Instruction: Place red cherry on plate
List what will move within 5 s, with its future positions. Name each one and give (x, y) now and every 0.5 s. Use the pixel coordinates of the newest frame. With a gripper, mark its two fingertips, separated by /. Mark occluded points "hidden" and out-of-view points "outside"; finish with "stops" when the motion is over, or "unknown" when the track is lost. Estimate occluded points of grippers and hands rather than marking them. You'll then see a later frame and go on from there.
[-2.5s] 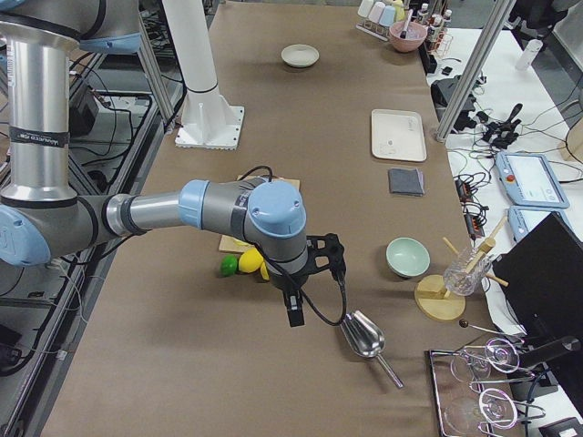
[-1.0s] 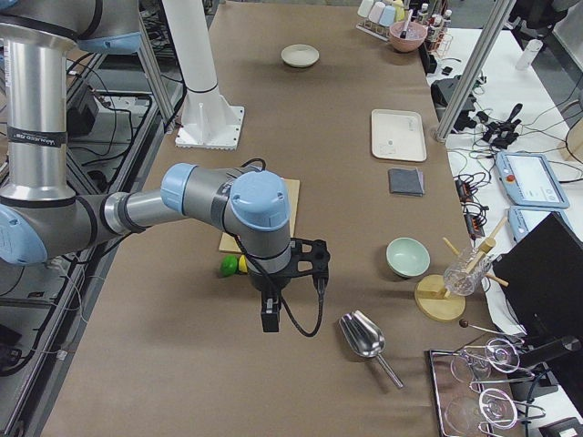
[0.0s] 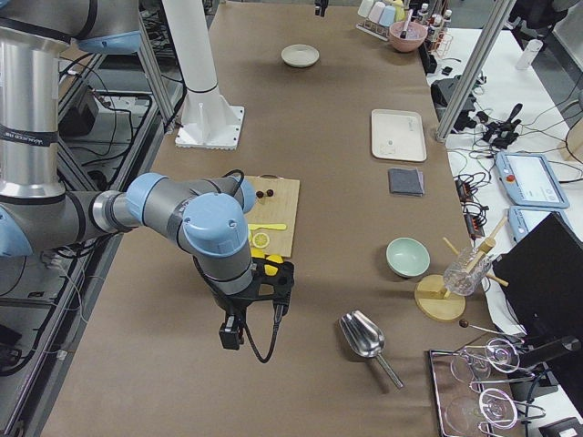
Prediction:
robot's left gripper: (318, 19)/(313, 18) (320, 26)/(316, 25) (325, 31)/(320, 30) (319, 36)/(313, 37) (318, 44)/(312, 45) (316, 48)/(310, 50) (315, 49)/(308, 50) (310, 50)/(304, 51) (306, 50)/(300, 51) (304, 51)/(300, 52) (301, 51)/(301, 51)
robot's right gripper: (249, 300)/(240, 341) (247, 300)/(237, 341) (246, 300)/(236, 341) (246, 300)/(236, 341) (246, 300)/(236, 341) (246, 300)/(236, 342) (246, 300)/(236, 342) (245, 301)/(235, 342) (241, 302)/(231, 343) (236, 303)/(226, 345) (233, 301)/(223, 343)

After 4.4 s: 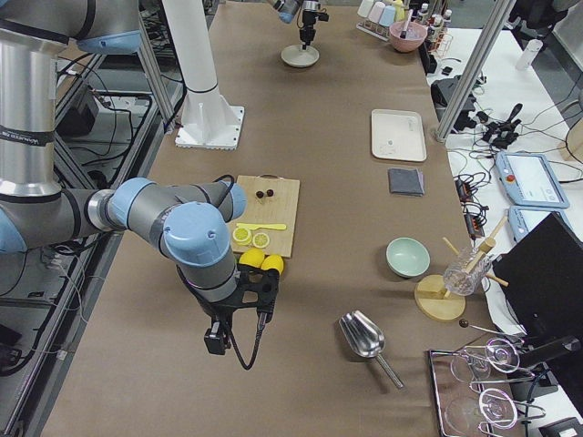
cream round plate: (300, 56) (296, 54) (302, 57) (309, 61) (314, 67) (315, 88) (312, 101) (309, 112) (305, 123) stops
robot's left gripper: (305, 51)/(299, 51) (302, 51)/(301, 51) (301, 52)/(301, 52) (306, 52)/(305, 52) (318, 65)/(318, 65) (319, 81)/(319, 82) (307, 100)/(306, 100) (305, 110)/(304, 110) (307, 114)/(307, 114) (309, 113)/(307, 115) (316, 102)/(312, 108)
robot's right gripper: (237, 303)/(227, 345) (234, 302)/(223, 343) (233, 301)/(222, 343) (233, 301)/(222, 343) (233, 302)/(222, 344) (231, 303)/(219, 345) (230, 303)/(218, 344) (228, 303)/(215, 346) (226, 301)/(212, 343) (223, 296)/(209, 337) (224, 295)/(210, 336)

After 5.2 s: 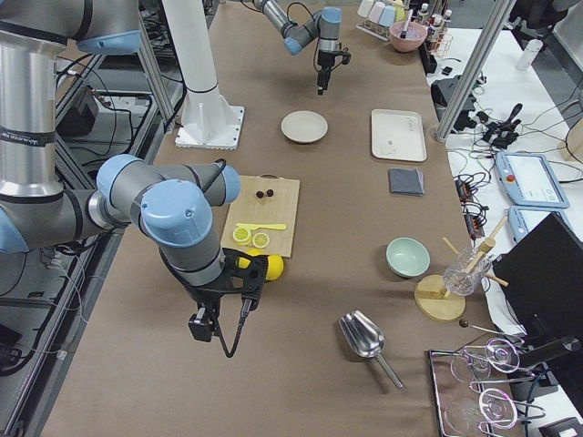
robot's left gripper: (321, 92)/(317, 96) (332, 47)/(328, 48) (329, 24)/(326, 24) (329, 21)/(326, 21) stops
robot's right gripper: (229, 290)/(216, 332) (258, 260)/(250, 299) (304, 209)/(303, 240) (306, 163)/(307, 190) (276, 137)/(275, 159) (266, 138)/(264, 157) (267, 149)/(265, 166) (271, 169)/(268, 187) (270, 182)/(267, 199) (266, 186)/(264, 203) (263, 188)/(261, 200)

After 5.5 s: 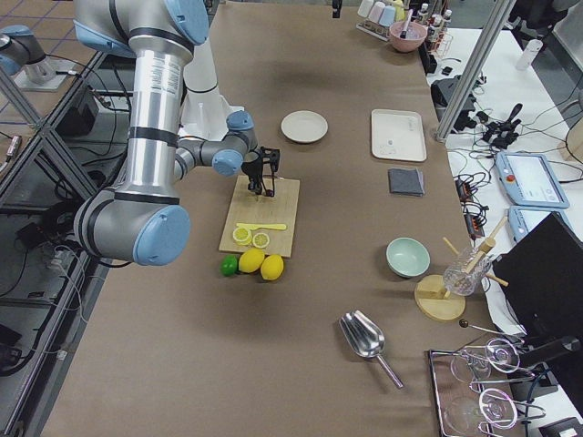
pair of dark red cherries: (264, 192) (269, 185) (284, 158) (299, 128) (313, 102) (323, 89) (324, 95) (318, 113) (310, 117) (303, 122) (298, 125)
robot's left gripper: (333, 21)/(330, 21) (333, 21)/(330, 21) (333, 21)/(331, 21) (335, 20)/(332, 21) (337, 17)/(335, 17) (337, 15)/(336, 16) (337, 15)/(337, 15) (339, 15)/(339, 15) stops
robot's right gripper: (260, 191)/(259, 194) (264, 181)/(264, 185) (276, 155)/(275, 159) (292, 119)/(291, 122) (311, 94)/(310, 97) (322, 78)/(322, 80) (322, 89)/(322, 92) (314, 112)/(314, 114) (305, 118)/(304, 120) (298, 120)/(298, 122) (295, 122)/(294, 125)

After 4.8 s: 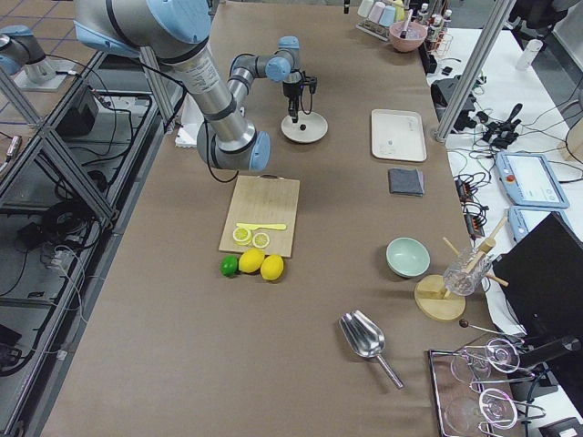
robot's left gripper: (342, 15)/(341, 16) (342, 15)/(342, 16) (342, 15)/(342, 16) (341, 16)/(341, 16) (340, 17)/(337, 18) (346, 22)/(343, 25) (353, 3)/(350, 8) outside outside outside outside
robot's right gripper: (296, 121)/(295, 123) (295, 122)/(294, 126) (299, 105)/(297, 116) (324, 113)/(323, 129) (340, 167)/(342, 188) (347, 202)/(349, 229) (326, 211)/(327, 239) (306, 248)/(307, 280) (287, 265)/(288, 299) (274, 268)/(273, 303) (275, 269)/(274, 305)

